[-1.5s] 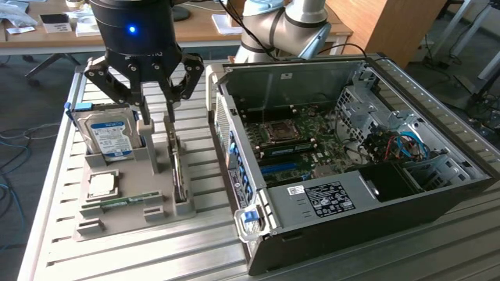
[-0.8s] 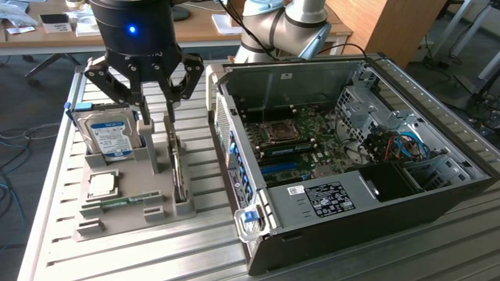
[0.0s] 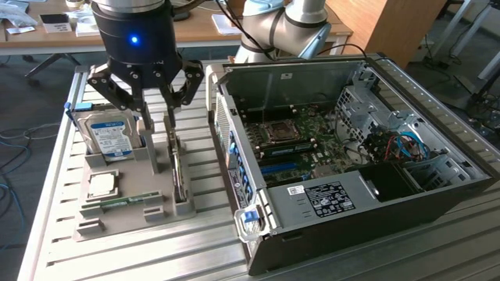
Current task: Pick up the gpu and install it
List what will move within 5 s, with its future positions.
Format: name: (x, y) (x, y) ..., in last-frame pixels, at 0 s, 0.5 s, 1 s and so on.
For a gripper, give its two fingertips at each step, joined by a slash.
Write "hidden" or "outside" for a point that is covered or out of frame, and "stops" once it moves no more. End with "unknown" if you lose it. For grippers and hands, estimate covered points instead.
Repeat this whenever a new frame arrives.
robot gripper: (148, 130)/(173, 127) (149, 132)/(174, 130) (149, 134)/(174, 132) (150, 137)/(174, 134) (151, 140)/(175, 137) (151, 143)/(175, 141) (152, 144)/(175, 141) (152, 145)/(175, 142) stops

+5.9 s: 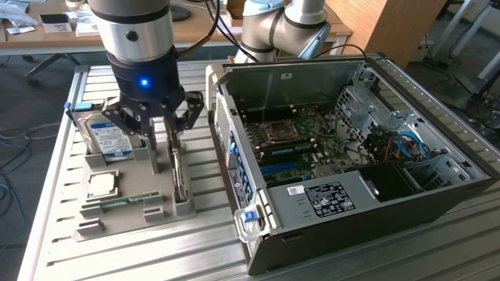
robot gripper: (154, 151)/(176, 148) (155, 154)/(177, 151) (155, 154)/(177, 152) (155, 156)/(177, 154) (156, 158)/(177, 156) (158, 161)/(179, 158) (159, 163)/(180, 159) (161, 165)/(182, 162) stops

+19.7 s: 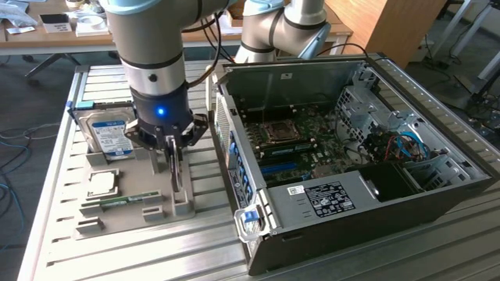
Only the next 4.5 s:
graphics card: (174, 159) (173, 155) (173, 152) (172, 151) (172, 148) (171, 144) (170, 141) (170, 137) (169, 130) (168, 126)
robot gripper: (168, 163)/(180, 161) (167, 159)/(180, 157) (166, 155)/(180, 154) (166, 153)/(179, 151) (165, 151)/(179, 148) (165, 146)/(178, 144) (164, 142)/(177, 139) (163, 137)/(177, 135) (162, 130)/(176, 128) (161, 126)/(176, 124)

